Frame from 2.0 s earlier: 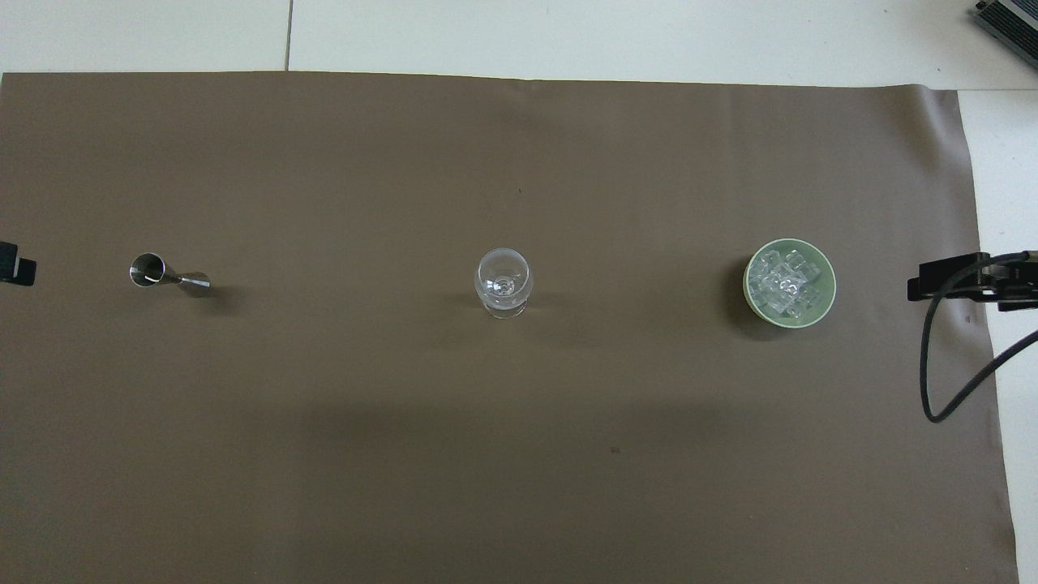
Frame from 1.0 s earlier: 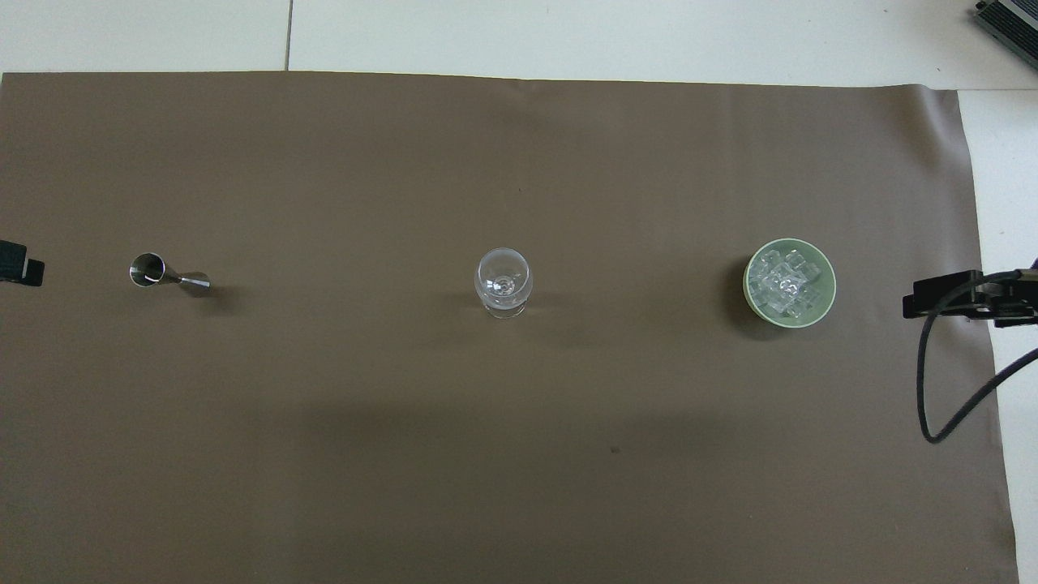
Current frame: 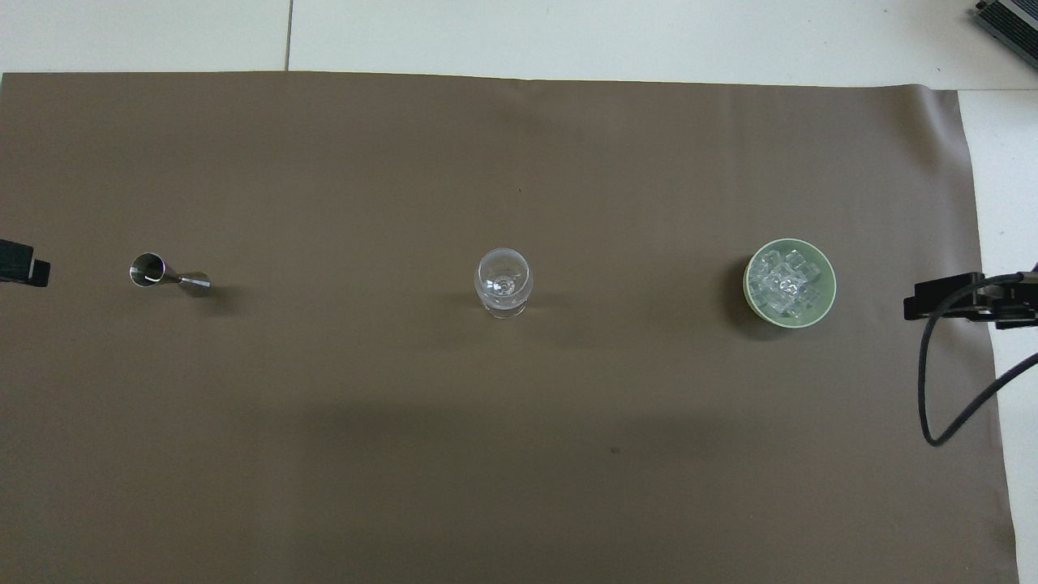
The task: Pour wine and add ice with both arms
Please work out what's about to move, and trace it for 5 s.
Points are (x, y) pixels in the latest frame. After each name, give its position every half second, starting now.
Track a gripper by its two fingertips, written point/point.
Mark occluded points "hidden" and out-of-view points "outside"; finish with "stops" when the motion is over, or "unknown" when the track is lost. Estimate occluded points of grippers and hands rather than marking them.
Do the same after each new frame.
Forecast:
robot's left gripper: (33, 273)/outside (49, 273)/outside (53, 271)/outside (47, 253)/outside (8, 194)/outside outside (18, 171)/outside (25, 198)/(24, 268) (60, 212)/(70, 274) (70, 231)/(81, 292) (104, 242)/(115, 303)
robot's right gripper: (997, 317)/(911, 308) (1011, 317)/(923, 308) (1020, 318)/(931, 309) outside/(945, 306) (1023, 298)/(931, 290) (1022, 298)/(931, 290) (1023, 299)/(932, 291) (1029, 299)/(937, 291) outside/(946, 292) outside/(964, 299) outside/(964, 299)

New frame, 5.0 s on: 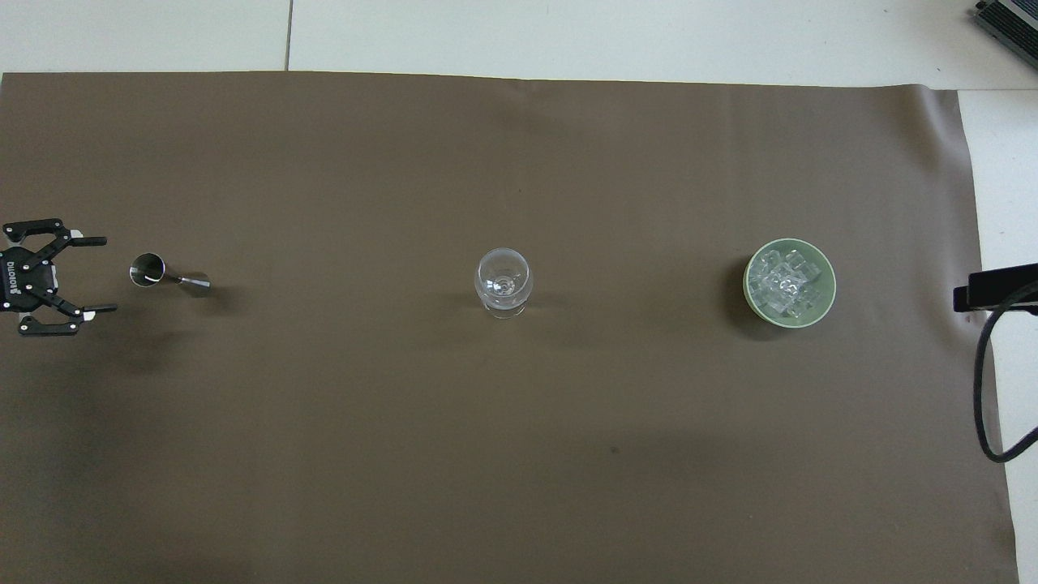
steel jigger: (167, 274) (167, 274) (167, 274) (167, 274) (167, 274) (166, 273) (164, 270) (163, 267) (170, 260) (194, 242) (229, 217)
robot's left gripper: (100, 242)/(111, 303) (135, 243)/(149, 301) (160, 243)/(176, 299) (174, 241)/(188, 294) (172, 246)/(185, 290) (177, 252)/(186, 283) (178, 261)/(182, 274) (176, 260)/(180, 273) (183, 255)/(186, 268) (213, 236)/(216, 251) (248, 213)/(251, 228)

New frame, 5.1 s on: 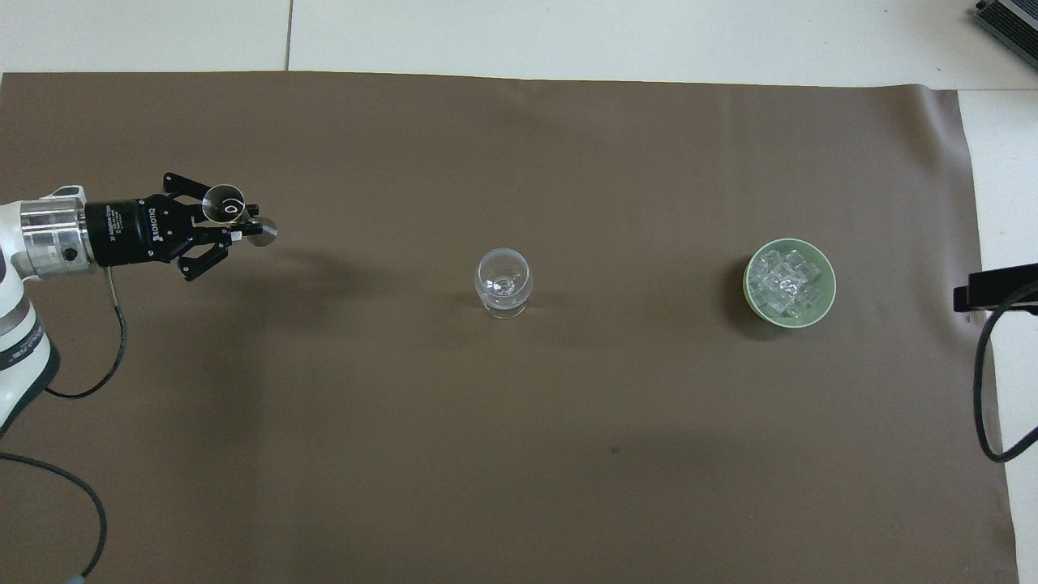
steel jigger: (235, 213) (277, 198) (348, 187) (410, 203) (451, 227) (468, 241) (480, 238) (480, 234) (478, 232) (476, 229) (470, 226)
robot's left gripper: (253, 208)/(257, 223) (296, 191)/(299, 207) (360, 179)/(365, 196) (420, 197)/(426, 214) (450, 214)/(453, 231) (458, 223)/(459, 240) (471, 213)/(472, 230) (470, 205)/(470, 222) stops

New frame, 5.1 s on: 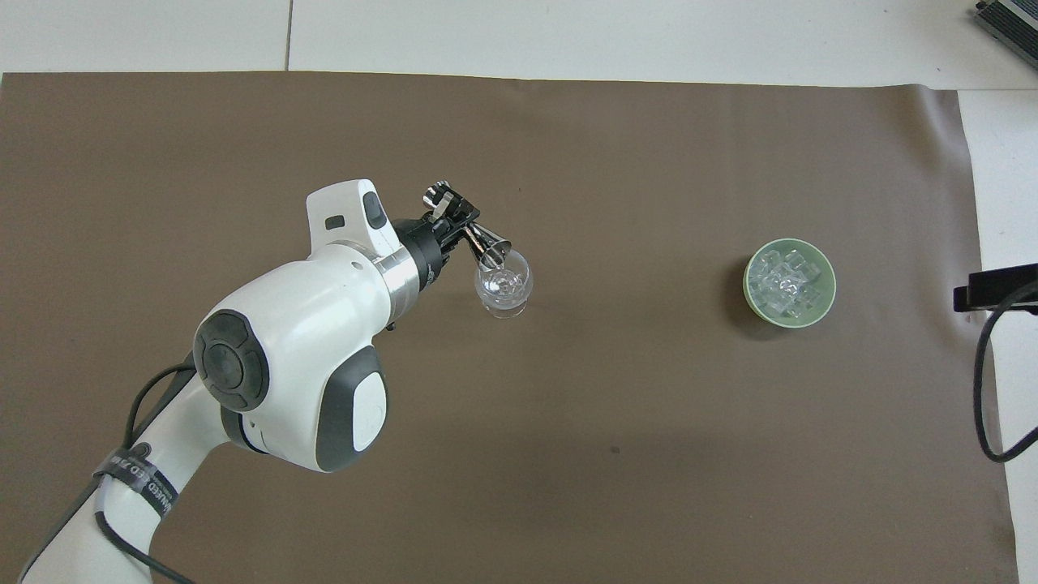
steel jigger: (469, 225) (465, 222) (466, 221) (468, 221) (470, 213) (471, 205) (459, 203) (424, 204) (364, 196) (268, 201) (201, 221)
robot's left gripper: (471, 205)/(465, 219) (472, 204)/(463, 216) (473, 206)/(462, 216) (474, 206)/(462, 215) (477, 199)/(465, 209) (482, 187)/(470, 196) (463, 187)/(451, 196) (428, 185)/(421, 199) (358, 173)/(358, 191) (269, 196)/(271, 213) (228, 199)/(231, 216)

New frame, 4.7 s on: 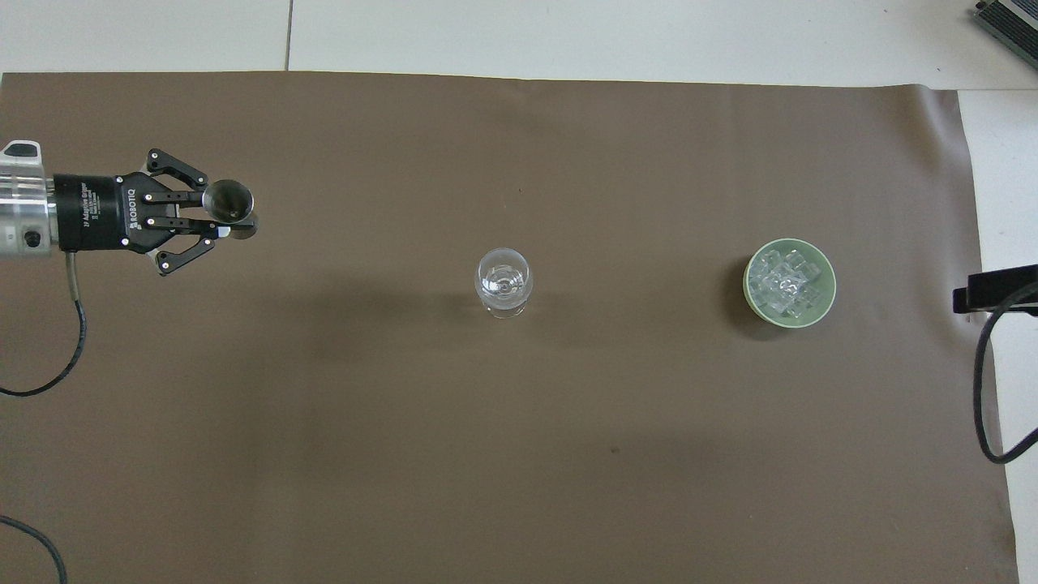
steel jigger: (230, 208) (184, 228) (151, 248) (153, 272) (162, 299) (168, 308) stops
robot's left gripper: (244, 201)/(246, 219) (215, 209)/(218, 225) (171, 241)/(175, 256) (170, 265)/(175, 278) (180, 293)/(185, 306) (185, 301)/(190, 314) (176, 297)/(185, 318) (169, 291)/(182, 324) (136, 287)/(157, 342) (102, 274)/(119, 334) (70, 258)/(80, 322)
robot's right gripper: outside/(963, 301) outside/(965, 309) (1003, 306)/(914, 302) (896, 292)/(822, 301) (840, 279)/(778, 298) (828, 271)/(772, 290) (814, 287)/(769, 303) (805, 289)/(773, 301) (803, 288)/(775, 298) (795, 290)/(781, 295) (793, 289)/(786, 292)

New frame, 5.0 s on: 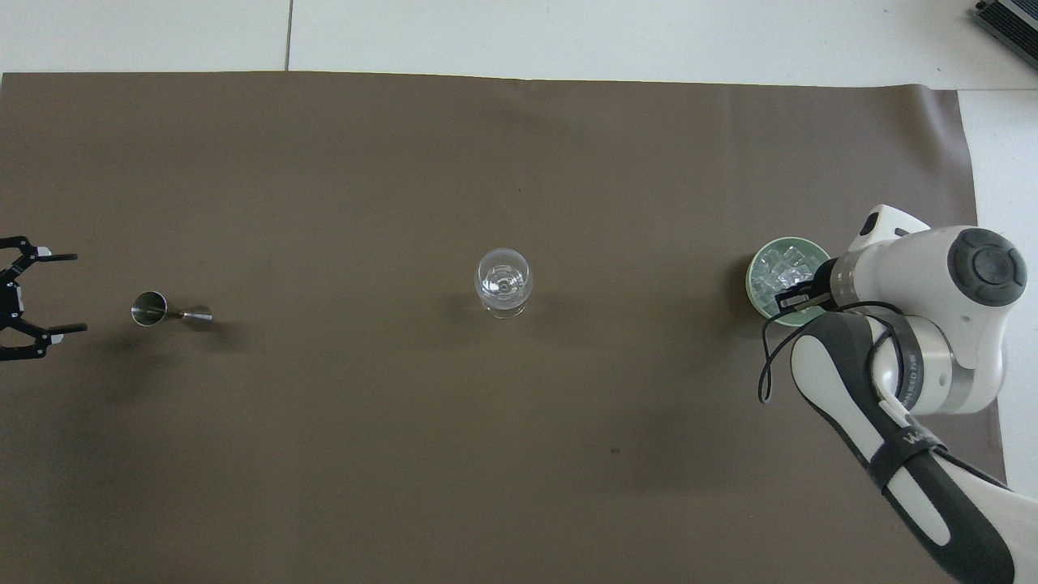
robot's left gripper: (69, 257)/(79, 322) (112, 242)/(93, 302) (101, 239)/(52, 281) (29, 212)/outside (44, 210)/outside (16, 232)/outside (20, 253)/outside (32, 270)/outside (47, 307)/outside (46, 300)/outside (44, 288)/outside
robot's right gripper: (794, 289)/(784, 293) (824, 267)/(772, 286) (813, 264)/(766, 281) (808, 269)/(771, 282) (805, 272)/(775, 283) (800, 274)/(777, 282) (795, 279)/(783, 284) (829, 279)/(814, 283) (817, 270)/(799, 273) (690, 268)/(672, 269) (571, 270)/(553, 267)

